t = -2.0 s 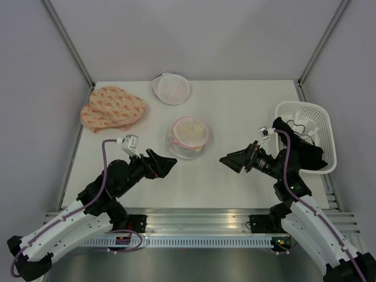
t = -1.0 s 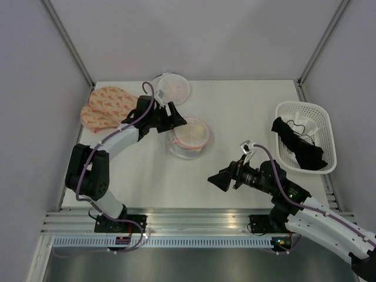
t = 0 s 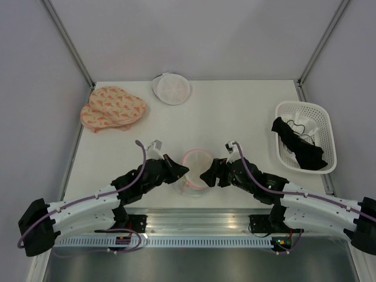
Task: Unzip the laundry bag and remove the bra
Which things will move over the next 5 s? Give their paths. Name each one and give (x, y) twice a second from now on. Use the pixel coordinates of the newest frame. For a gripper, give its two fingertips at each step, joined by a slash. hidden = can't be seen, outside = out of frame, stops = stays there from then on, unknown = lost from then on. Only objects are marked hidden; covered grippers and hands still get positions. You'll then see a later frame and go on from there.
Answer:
pink-trimmed mesh laundry bag: (195, 172) (191, 167) (191, 167) (191, 169) (190, 167) (190, 164) (197, 159) (200, 160) (198, 163) (188, 160) (183, 156)
yellow bra with black straps: (195, 171) (190, 167) (190, 169) (190, 171) (188, 170) (189, 166) (195, 159) (198, 160) (196, 163) (187, 162) (182, 159)
robot's left gripper: (187, 168)/(187, 168) (178, 163)/(178, 163) (182, 161)/(182, 161) (183, 166)/(183, 166) (173, 165)/(173, 165) (180, 151)/(180, 151) (180, 137)/(193, 135) (182, 169)/(193, 165) (189, 165)/(189, 165) (181, 162)/(181, 162) (177, 156)/(177, 156)
robot's right gripper: (201, 176)/(213, 173) (186, 189)/(200, 183) (182, 184)/(193, 179) (192, 174)/(193, 174) (201, 181)/(201, 181) (209, 179)/(209, 179) (204, 180)/(204, 180) (196, 180)/(196, 180) (191, 181)/(191, 181) (203, 182)/(203, 182) (227, 166)/(227, 166)

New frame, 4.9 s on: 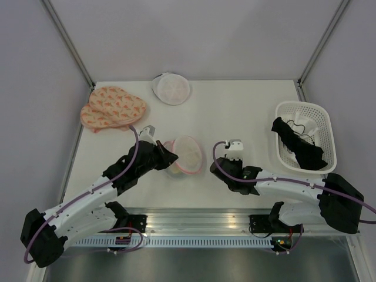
pink-trimmed mesh laundry bag: (183, 156) (184, 156) (183, 156) (184, 156) (193, 154) (198, 154) (195, 156) (193, 156) (195, 150) (196, 150) (196, 154)
yellow bra with black straps: (182, 159) (183, 159) (182, 159) (182, 159) (189, 155) (196, 154) (194, 156) (193, 156) (194, 151) (195, 151) (195, 155)
robot's left gripper: (177, 156)/(177, 156) (179, 156)/(179, 156) (179, 155)/(179, 155) (178, 154)/(178, 154) (186, 142)/(188, 141) (177, 148)/(188, 143) (187, 166)/(191, 164) (185, 163)/(185, 163) (184, 157)/(184, 157) (180, 136)/(194, 134) (175, 163)/(186, 159)
robot's right gripper: (229, 167)/(229, 167) (203, 181)/(213, 177) (195, 180)/(200, 177) (198, 169)/(198, 169) (203, 172)/(203, 172) (198, 176)/(198, 176) (187, 177)/(187, 177) (193, 181)/(193, 181) (217, 163)/(217, 163) (211, 166)/(211, 166) (188, 175)/(188, 175)

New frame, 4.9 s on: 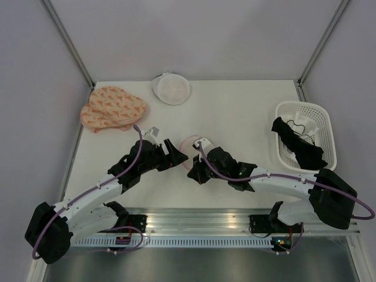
pink-trimmed mesh laundry bag: (196, 154) (195, 156) (196, 158) (203, 162) (207, 162) (204, 160) (199, 161) (191, 167) (190, 166) (194, 164) (196, 164)
yellow bra with black straps: (195, 155) (194, 156) (195, 157) (200, 160) (203, 162) (202, 160) (198, 158) (188, 163) (188, 163) (188, 164) (190, 167)
robot's left gripper: (175, 161)/(187, 157) (185, 162)/(185, 162) (184, 161)/(186, 160) (174, 158)/(186, 152) (182, 162)/(190, 159) (195, 155)/(195, 155) (189, 159)/(189, 159) (181, 158)/(181, 158) (180, 159)/(180, 159) (179, 160)/(179, 160) (175, 168)/(175, 168)
robot's right gripper: (188, 174)/(188, 174) (187, 177)/(187, 177) (208, 177)/(208, 177) (227, 173)/(227, 173) (228, 172)/(228, 172) (220, 169)/(220, 169) (216, 165)/(227, 164) (208, 154)/(226, 151) (182, 185)/(193, 176) (203, 182)/(219, 175) (216, 161)/(234, 159)

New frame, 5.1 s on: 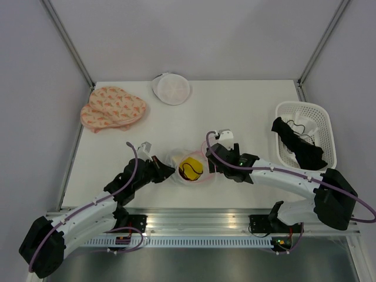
pink-trimmed mesh laundry bag: (196, 164) (199, 163) (199, 163) (198, 163) (199, 166) (204, 169) stops
yellow bra with black straps: (191, 168) (188, 169) (187, 170) (187, 170) (184, 171) (190, 143) (254, 116) (293, 118) (292, 124) (294, 127) (294, 127)
robot's right gripper: (213, 163)/(230, 160) (192, 170)/(205, 164) (188, 175)/(199, 170) (193, 170)/(193, 170) (186, 173)/(186, 173) (194, 145)/(194, 145) (267, 107)/(267, 107) (314, 112)/(314, 112) (294, 124)/(294, 124) (288, 106)/(301, 116) (206, 152)/(218, 149)

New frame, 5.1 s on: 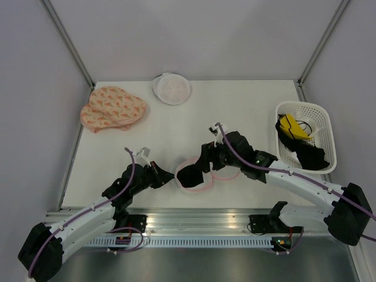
pink-trimmed mesh laundry bag: (206, 169) (206, 169) (203, 168) (207, 171) (199, 176) (193, 189) (202, 199) stops
black lace bra: (190, 175) (191, 176) (189, 175) (192, 177) (189, 180) (171, 189) (178, 180) (230, 113) (294, 127) (306, 130) (306, 136)
robot's right gripper: (196, 164)/(208, 159) (183, 180)/(195, 174) (183, 174)/(186, 172) (192, 171)/(192, 171) (191, 174)/(191, 174) (177, 191)/(177, 191) (177, 171)/(177, 171) (244, 92)/(244, 92) (318, 103)/(318, 103) (310, 131)/(310, 131) (298, 126)/(313, 137)

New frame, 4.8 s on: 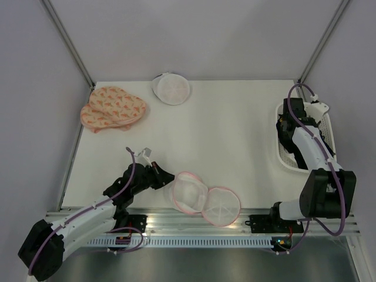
pink-trimmed mesh laundry bag: (203, 199) (202, 196) (197, 184) (186, 172) (185, 169) (187, 170) (199, 167) (204, 166) (199, 167) (196, 173) (198, 173)
robot's left gripper: (175, 176)/(175, 176) (175, 174)/(175, 174) (167, 162)/(167, 162) (158, 152)/(158, 152) (161, 155)/(161, 155) (163, 157)/(163, 157) (169, 169)/(175, 165) (166, 169)/(174, 164) (158, 175)/(168, 168) (157, 171)/(165, 164) (157, 172)/(165, 165)
robot's right gripper: (304, 134)/(309, 138) (269, 106)/(291, 115) (218, 155)/(238, 153) (218, 174)/(234, 175) (215, 174)/(224, 175) (217, 173)/(217, 173) (229, 153)/(229, 153) (236, 143)/(236, 143) (194, 166)/(194, 166) (187, 191)/(187, 191) (187, 191)/(187, 191)

